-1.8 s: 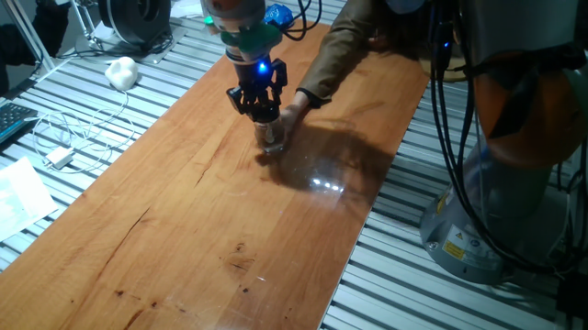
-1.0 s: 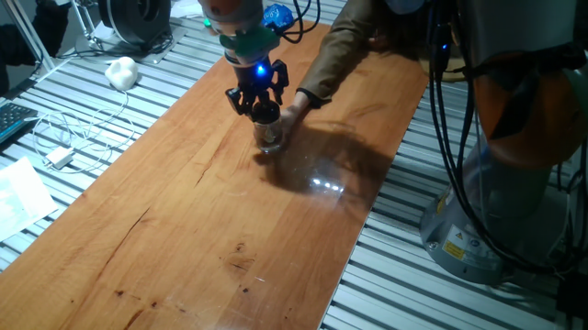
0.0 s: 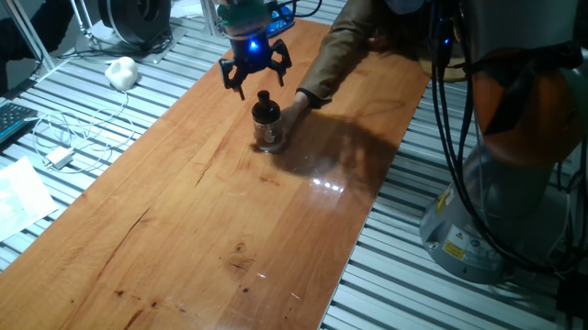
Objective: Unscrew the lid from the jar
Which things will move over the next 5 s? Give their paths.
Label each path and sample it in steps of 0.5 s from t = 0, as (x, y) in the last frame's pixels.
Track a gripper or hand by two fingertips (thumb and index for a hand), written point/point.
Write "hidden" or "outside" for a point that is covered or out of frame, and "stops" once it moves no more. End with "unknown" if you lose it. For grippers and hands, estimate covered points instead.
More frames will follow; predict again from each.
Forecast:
gripper: (243, 96)/(279, 84) (241, 98)/(278, 89) (242, 102)/(279, 98) (249, 106)/(278, 107) (250, 106)/(276, 109) (249, 107)/(276, 109) (251, 108)/(275, 109) (250, 109)/(275, 109) (248, 109)/(273, 107) stops

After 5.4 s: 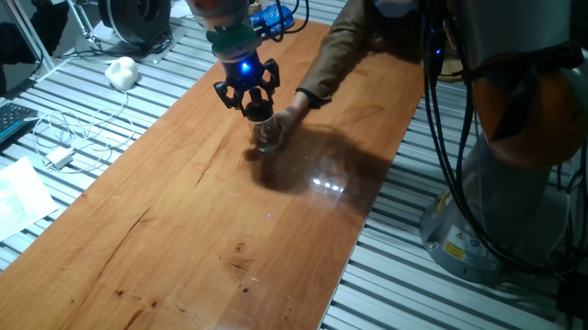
gripper: (246, 113)/(268, 103) (241, 115)/(268, 105) (235, 115)/(271, 103) (232, 107)/(269, 100) (237, 106)/(267, 104) (238, 107)/(267, 106) (242, 107)/(265, 105) (249, 106)/(261, 105) stops

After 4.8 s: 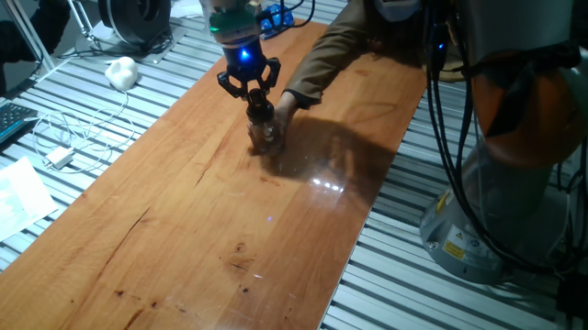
gripper: (252, 105)/(264, 102) (252, 106)/(264, 103) (250, 108)/(264, 105) (242, 106)/(270, 102) (236, 104)/(274, 98) (241, 100)/(274, 97) (244, 100)/(280, 100) (246, 110)/(281, 112) (249, 114)/(280, 115) stops

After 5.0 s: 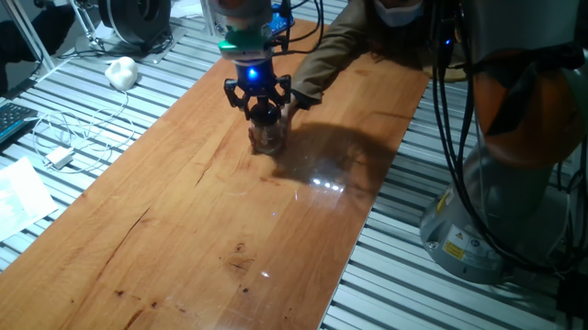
gripper: (251, 117)/(277, 116) (251, 119)/(277, 114) (252, 121)/(277, 112) (252, 122)/(276, 110) (254, 123)/(275, 109) (256, 124)/(275, 110) (261, 121)/(273, 112) (263, 120)/(273, 113) (263, 115)/(273, 109) (257, 109)/(267, 103) (258, 106)/(268, 100)

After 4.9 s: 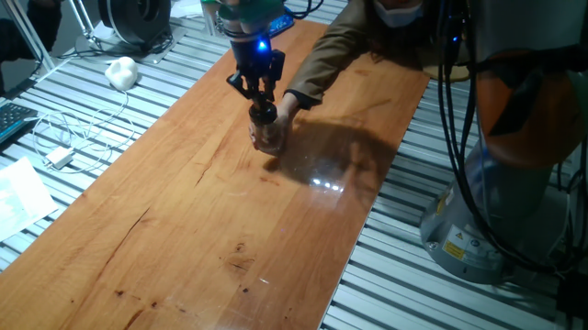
black lid with knob: (263, 109) (267, 108) (278, 100) (317, 72) (382, 40) (392, 45) (395, 45) (374, 53) (314, 81) (277, 102) (263, 110)
clear glass jar: (268, 135) (271, 134) (281, 125) (322, 96) (382, 63) (387, 66) (388, 66) (371, 76) (311, 107) (279, 127) (266, 136)
hand on the left: (284, 142)/(252, 130) (287, 141)/(254, 130) (297, 131)/(266, 122) (335, 101)/(312, 98) (388, 71)/(376, 81) (384, 71)/(377, 83) (382, 67)/(378, 80) (366, 74)/(361, 85) (321, 109)/(297, 108) (292, 133)/(263, 128) (280, 142)/(249, 137)
hand on the right: outside (371, 41)/(375, 49) (373, 34)/(367, 41) (372, 26)/(366, 37) (386, 32)/(382, 48) (396, 38)/(394, 54) (399, 35)/(400, 54) (386, 32)/(389, 53) (369, 28)/(373, 41) (365, 35)/(364, 44) (363, 38)/(361, 47)
gripper: (259, 106)/(269, 100) (251, 109)/(262, 103) (250, 114)/(254, 112) (252, 114)/(255, 112) (247, 117)/(257, 111) (238, 125)/(248, 119) (238, 127)/(248, 120) (238, 128)/(248, 121) (232, 130)/(242, 123) (222, 121)/(246, 108) (226, 102)/(260, 82)

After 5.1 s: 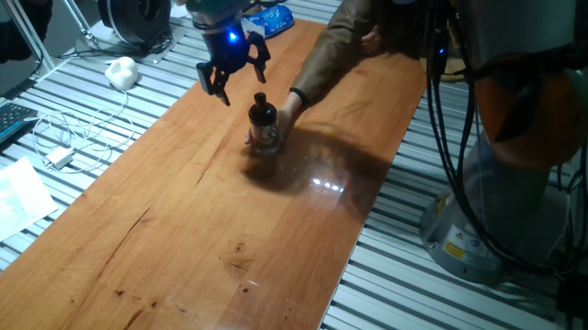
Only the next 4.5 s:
gripper: (228, 102)/(261, 82) (235, 105)/(265, 83) (241, 111)/(270, 90) (244, 115)/(273, 96) (243, 118)/(275, 102) (246, 117)/(275, 106) (247, 118)/(274, 108) (249, 118)/(273, 108) (248, 118)/(270, 105) (247, 119)/(266, 103)

